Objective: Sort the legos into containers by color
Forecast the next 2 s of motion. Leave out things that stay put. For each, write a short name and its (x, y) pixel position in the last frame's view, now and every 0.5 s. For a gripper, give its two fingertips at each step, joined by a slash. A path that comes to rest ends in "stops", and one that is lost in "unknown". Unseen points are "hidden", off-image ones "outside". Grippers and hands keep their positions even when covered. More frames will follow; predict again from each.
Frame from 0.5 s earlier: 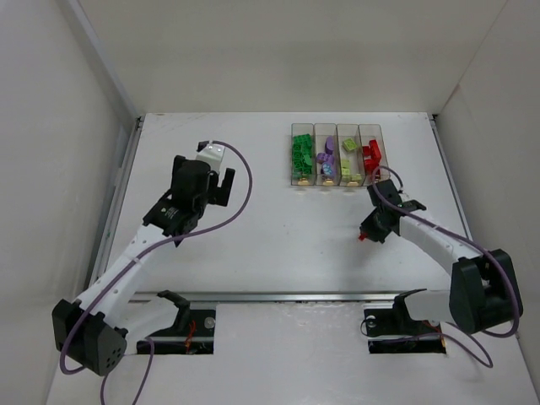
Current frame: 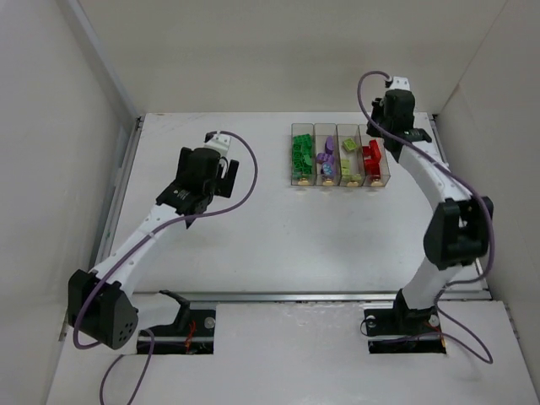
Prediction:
robot's left gripper: (190, 172)/(223, 180) (180, 161)/(212, 167) (171, 157)/(205, 161) (134, 182)/(170, 176) (134, 189)/(169, 179)
robot's right gripper: (370, 124)/(373, 124) (363, 132)/(374, 131) (371, 111)/(400, 112) (495, 134)/(525, 162) (514, 158)/outside

